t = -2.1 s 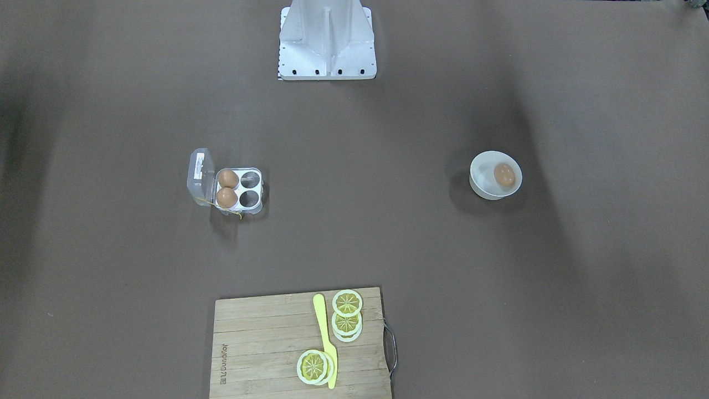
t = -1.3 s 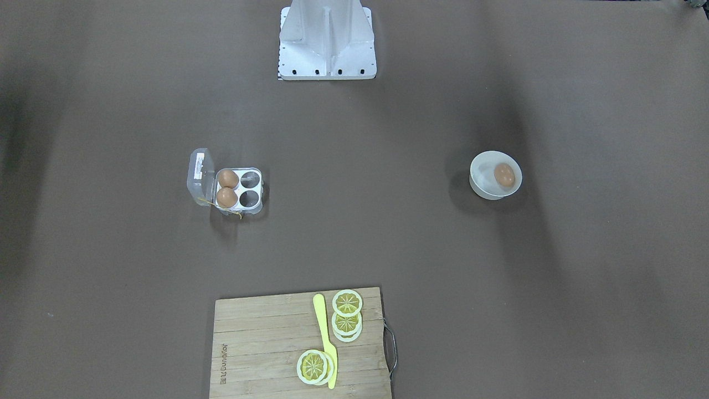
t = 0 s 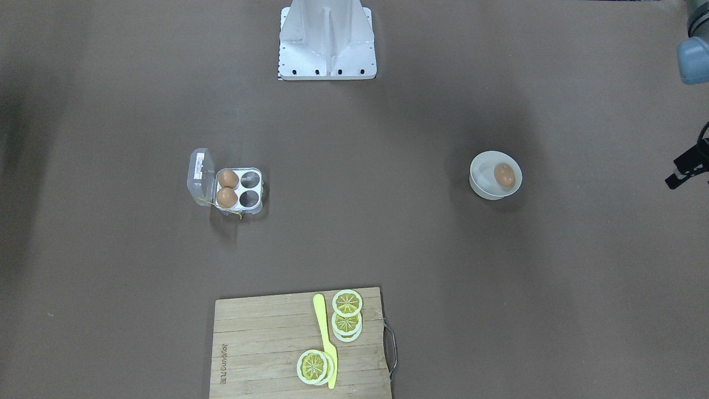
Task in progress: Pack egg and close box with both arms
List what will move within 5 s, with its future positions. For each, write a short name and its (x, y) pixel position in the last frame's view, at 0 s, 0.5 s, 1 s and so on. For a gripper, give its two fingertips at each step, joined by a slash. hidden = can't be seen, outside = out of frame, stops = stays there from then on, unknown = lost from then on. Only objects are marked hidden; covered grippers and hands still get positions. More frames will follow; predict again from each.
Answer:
robot's left gripper: outside/(672, 185) (646, 197)/(608, 196) (600, 198)/(563, 197) (559, 196)/(523, 196) (536, 193)/(500, 192) (531, 188)/(496, 188) (528, 183)/(494, 183) (522, 180)/(487, 179) (516, 178)/(482, 178) stops

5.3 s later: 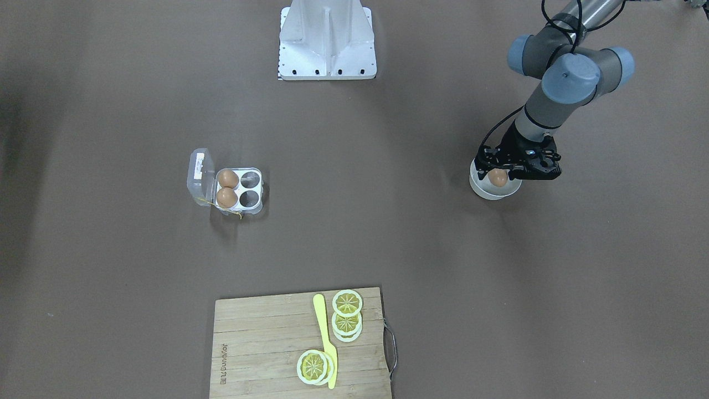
brown egg: (497, 176) (495, 176) (493, 176) (490, 175) (478, 171) (461, 166) (428, 167) (389, 168) (349, 170) (311, 167) (277, 158)
robot's left gripper: (509, 178)/(479, 178) (505, 179)/(481, 179) (501, 179)/(480, 179) (496, 178)/(478, 178) (491, 172)/(473, 171) (469, 167)/(450, 166) (438, 169)/(417, 167) (396, 173)/(374, 170) (355, 173)/(333, 169) (322, 170)/(301, 165) (284, 165)/(263, 159)

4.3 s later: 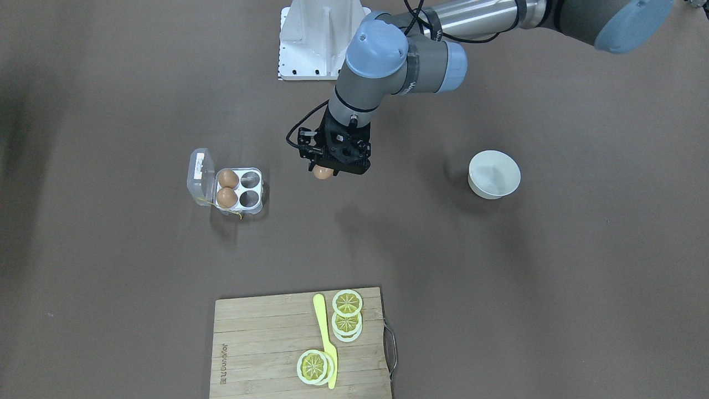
brown egg: (322, 171) (287, 159) (260, 161) (247, 168) (245, 173) (247, 176) (248, 178) (248, 178) (247, 178) (247, 178) (253, 176)
robot's left gripper: (334, 173)/(313, 169) (295, 164)/(274, 158) (268, 168)/(246, 161) (252, 174)/(230, 167) (255, 188)/(233, 181) (259, 192)/(238, 186) (255, 186)/(235, 179) (249, 179)/(229, 173) (252, 181)/(231, 174) (257, 183)/(234, 176) (260, 181)/(228, 171)

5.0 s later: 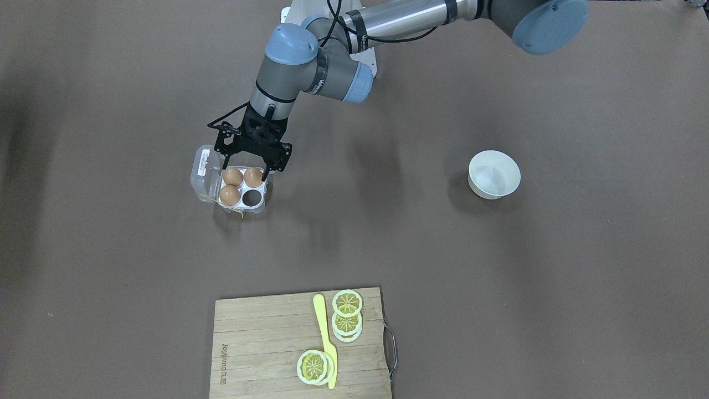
robot's left gripper: (259, 180)/(227, 169) (260, 166)/(221, 153) (312, 164)/(269, 151) (398, 176)/(354, 162) (513, 192)/(466, 178) (622, 194)/(571, 179) (690, 192)/(639, 179) outside/(691, 182) outside outside outside
robot's right gripper: outside outside outside outside outside outside (27, 181)/outside (82, 185)/(46, 203) (132, 192)/(99, 210) (177, 180)/(146, 200) (215, 171)/(184, 191)

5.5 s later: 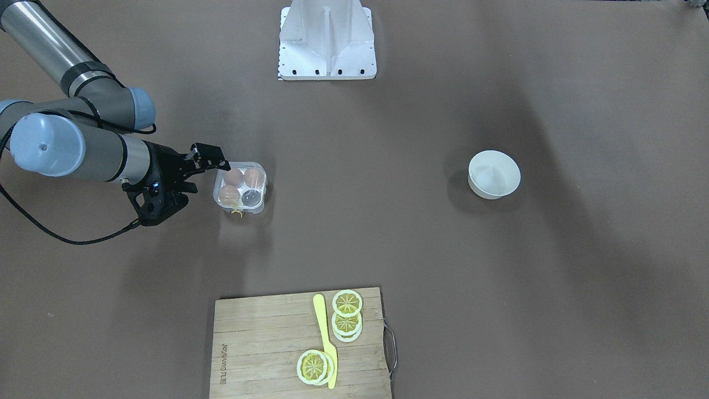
robot's right gripper: (228, 167)/(197, 188) (230, 167)/(200, 188) (207, 180)/(175, 201) (136, 209)/(100, 227) (24, 242)/outside outside outside outside outside outside outside

